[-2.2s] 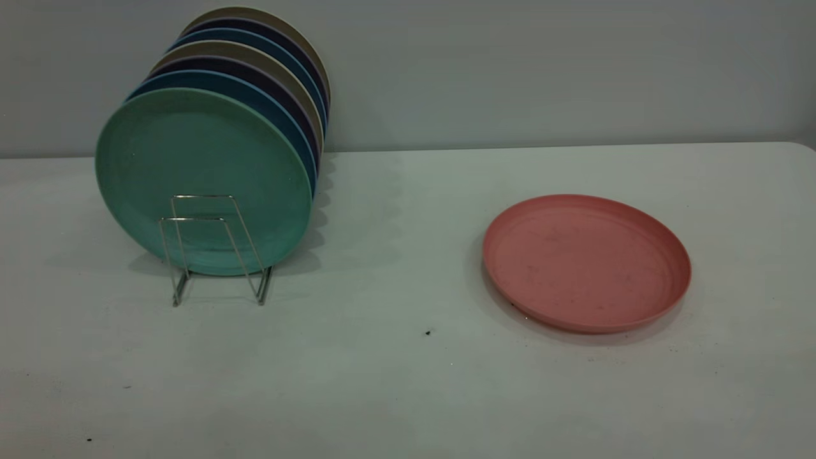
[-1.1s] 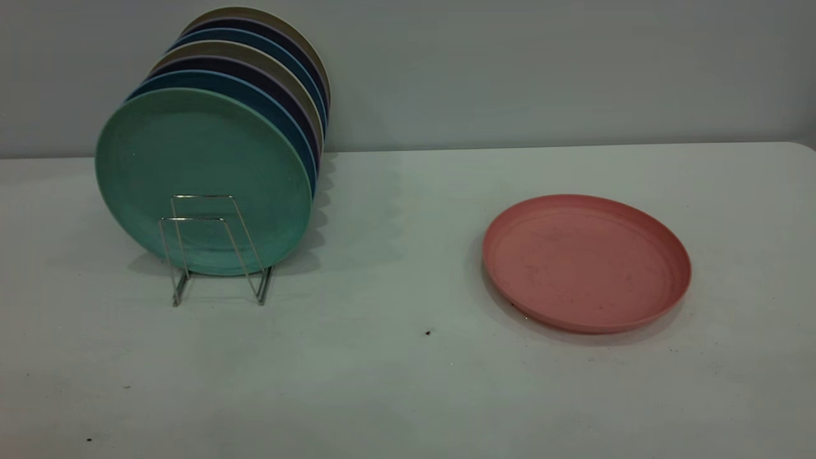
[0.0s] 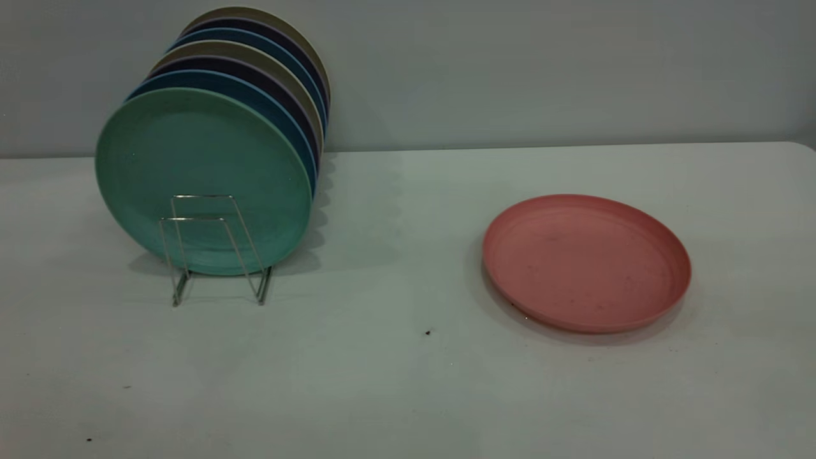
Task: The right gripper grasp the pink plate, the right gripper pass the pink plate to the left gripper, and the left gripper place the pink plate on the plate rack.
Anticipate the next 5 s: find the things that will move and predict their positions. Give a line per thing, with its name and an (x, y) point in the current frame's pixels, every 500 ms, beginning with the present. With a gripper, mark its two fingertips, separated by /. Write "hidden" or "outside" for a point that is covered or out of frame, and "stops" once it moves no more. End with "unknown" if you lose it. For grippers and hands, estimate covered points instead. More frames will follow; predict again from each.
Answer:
pink plate: (587, 263) (587, 263) (587, 263) (587, 263) (575, 258) (554, 250) (533, 242) (483, 229) (471, 210) (464, 201) (455, 166)
robot's left gripper: outside outside (260, 75)/(300, 60) (418, 179)/(461, 184) (429, 181)/(472, 188) (430, 176)/(474, 181) (372, 177)/(414, 171) (378, 171)/(419, 163) (373, 173)/(414, 164) (407, 177)/(433, 170) (402, 161)/(426, 154)
robot's right gripper: outside (784, 130)/outside (701, 189)/(746, 199) (695, 227)/(729, 245) (662, 251)/(690, 272) (642, 260)/(657, 270) (615, 249)/(616, 249) (563, 233)/(564, 234) (565, 210)/(566, 211) (544, 209)/(545, 210) (547, 163)/(558, 176)

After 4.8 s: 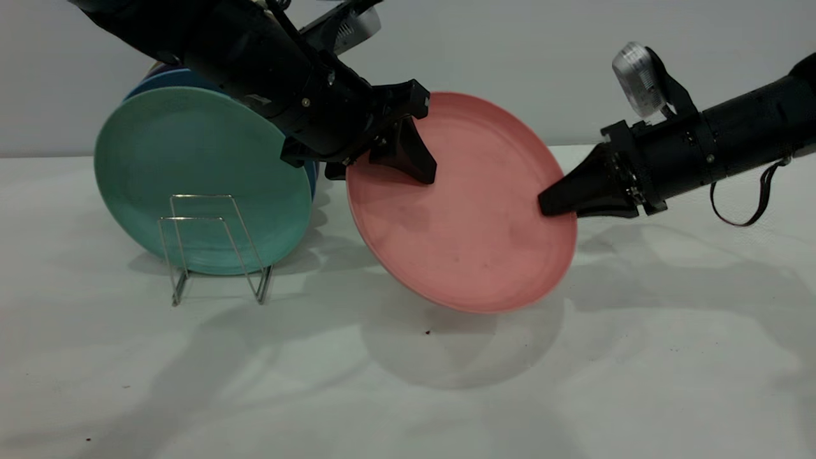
pink plate: (462, 201) (444, 129) (318, 81) (198, 39) (114, 31) (126, 67) (133, 100) (143, 120) (156, 154) (174, 200) (188, 203)
robot's left gripper: (410, 182)/(436, 174) (389, 122)/(413, 115) (352, 68)/(374, 71) outside outside outside/(139, 18) (154, 21)/(150, 54) (164, 41)/(159, 73) (176, 72)/(171, 103) (176, 60)/(173, 110) (161, 11)/(160, 66)
robot's right gripper: (544, 206)/(547, 208) (561, 102)/(577, 122) (599, 28)/(611, 53) outside outside outside outside outside outside outside outside

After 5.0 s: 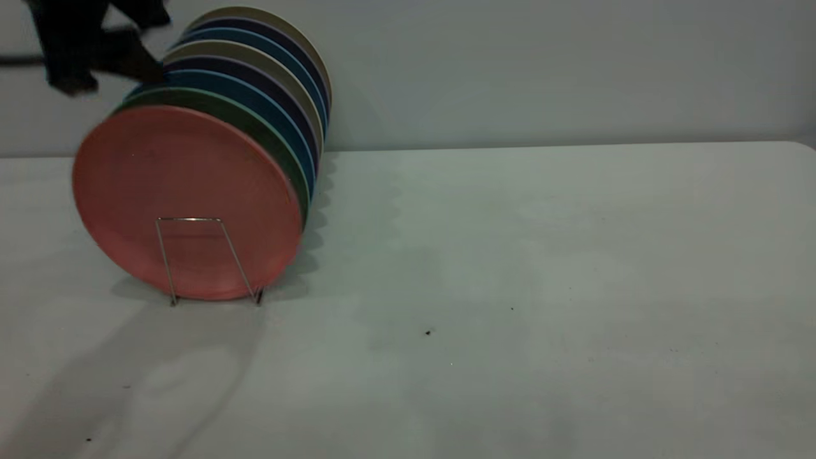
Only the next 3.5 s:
robot's left gripper: (166, 21)/(164, 75) outside outside outside outside outside outside outside

